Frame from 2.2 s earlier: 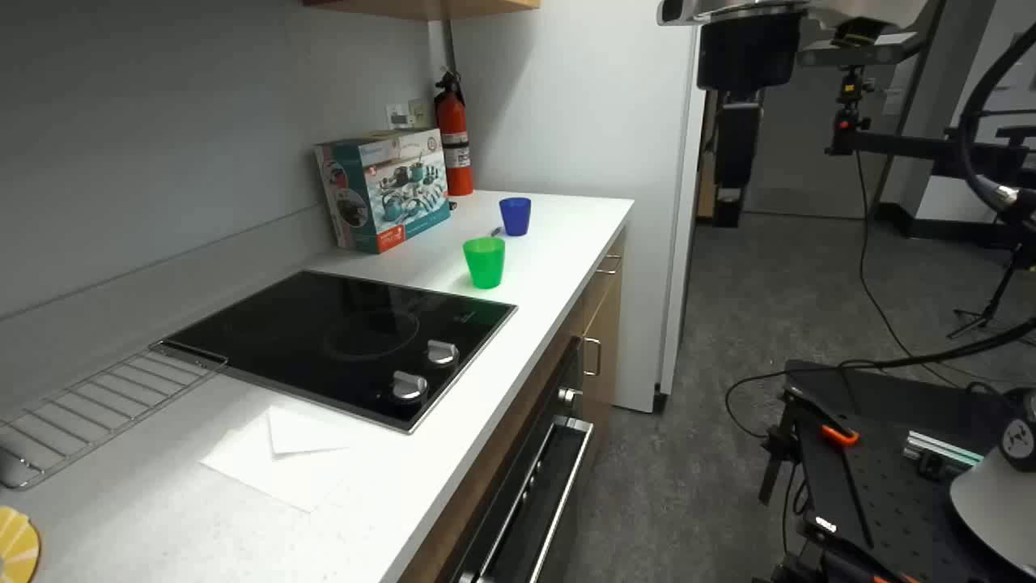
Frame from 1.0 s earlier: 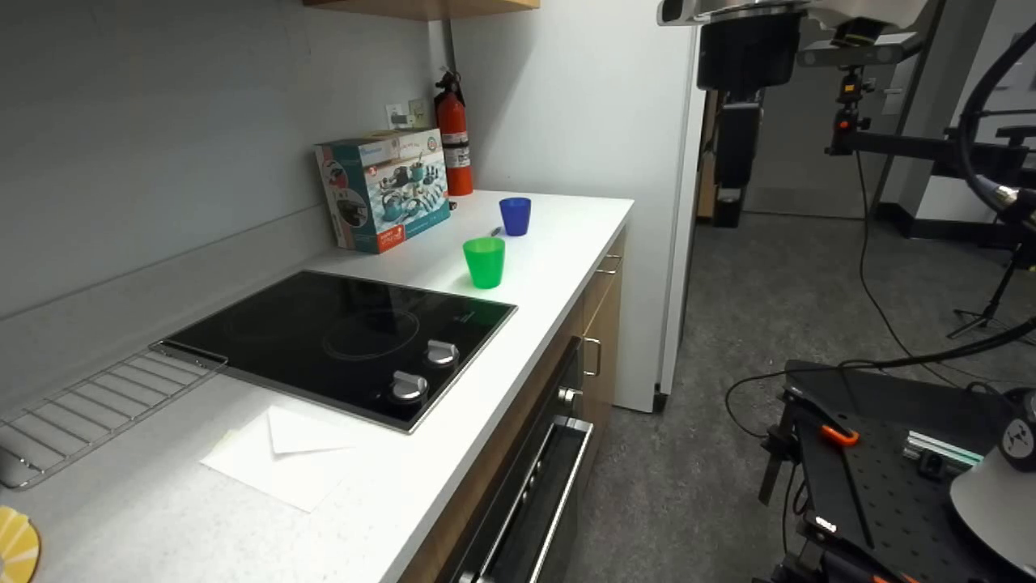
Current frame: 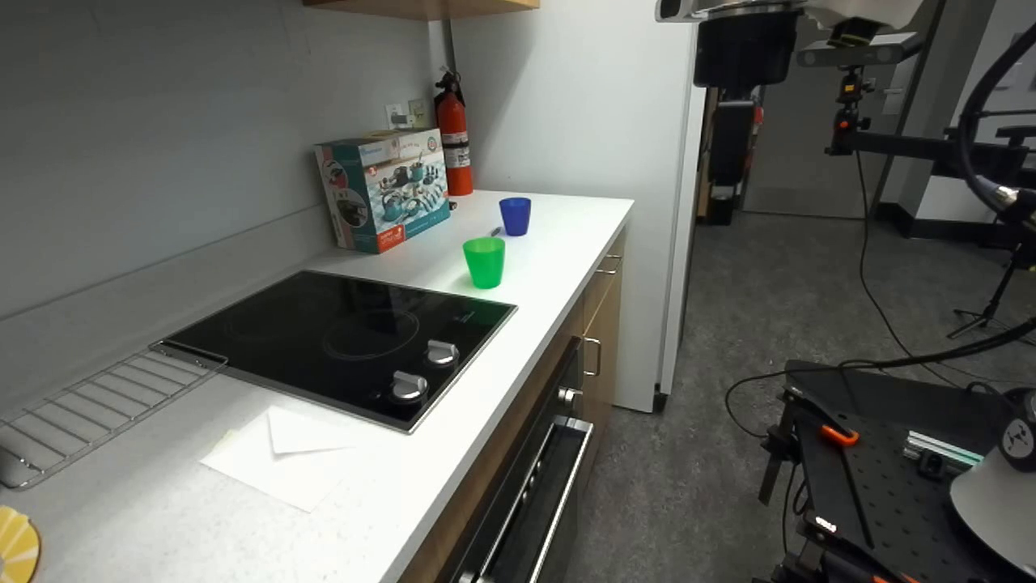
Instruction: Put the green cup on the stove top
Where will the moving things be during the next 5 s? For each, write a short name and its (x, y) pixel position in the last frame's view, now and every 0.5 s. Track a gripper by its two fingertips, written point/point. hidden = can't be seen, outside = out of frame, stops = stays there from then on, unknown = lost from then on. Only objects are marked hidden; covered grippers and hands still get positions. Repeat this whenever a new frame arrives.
gripper: (720, 198)/(717, 222) (688, 193)/(677, 215) (660, 218)/(642, 241) (642, 231)/(620, 255) (625, 231)/(600, 254) (596, 241)/(561, 261) (583, 225)/(540, 239) (578, 218)/(532, 226) (574, 224)/(528, 232) (572, 228)/(526, 235) (552, 220)/(505, 222)

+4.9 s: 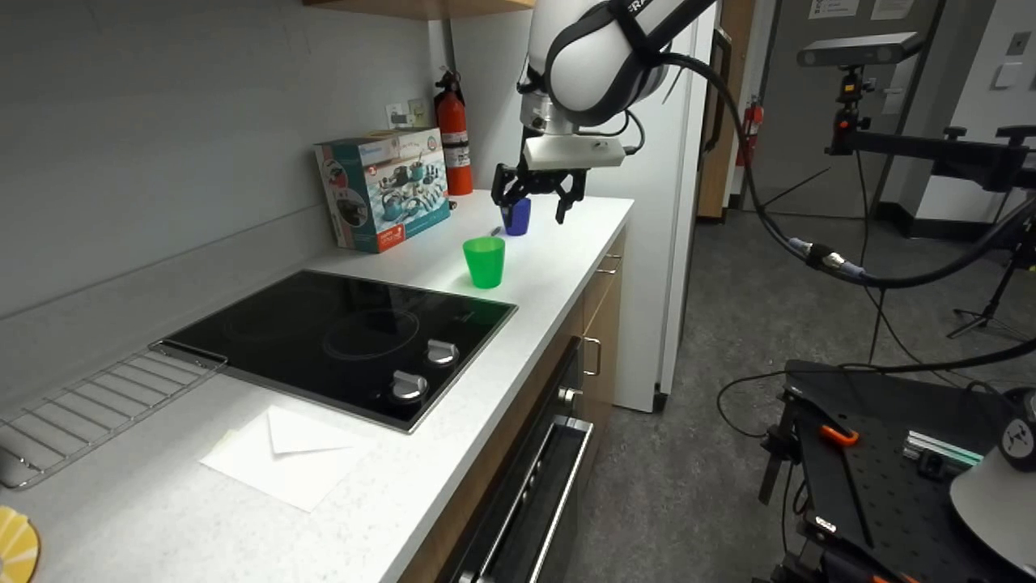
green plastic cup: (484, 262) (484, 262) (484, 262) (483, 262) (483, 262) (475, 266) (459, 272) (431, 290) (395, 324) (363, 351) (359, 348)
gripper: (556, 221)/(509, 224) (542, 225)/(496, 225) (539, 241)/(493, 244) (535, 246)/(490, 250) (515, 250)/(482, 252) (495, 252)/(490, 252) (487, 255)/(485, 255) (457, 263)/(455, 263) (417, 309)/(414, 309) (391, 334)/(389, 335) (381, 317)/(379, 318)

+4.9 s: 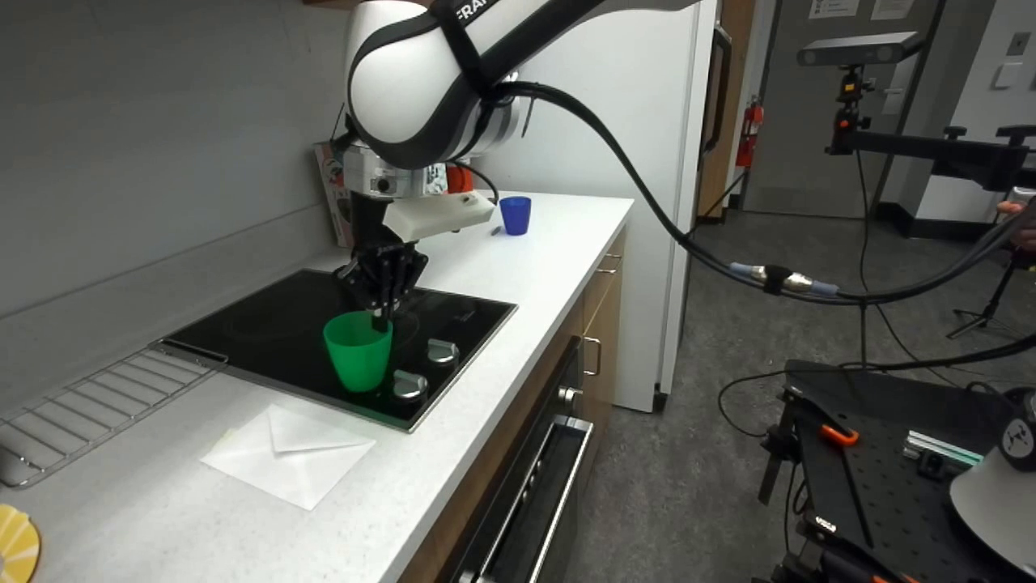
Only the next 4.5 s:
gripper: (385, 328)/(382, 329) (379, 301)/(377, 302) (395, 301)/(381, 307) (408, 293)/(367, 312) (411, 281)/(361, 304) (434, 271)/(380, 294) (483, 269)/(433, 294) (536, 256)/(492, 282) (589, 230)/(555, 254) (619, 235)/(589, 259)

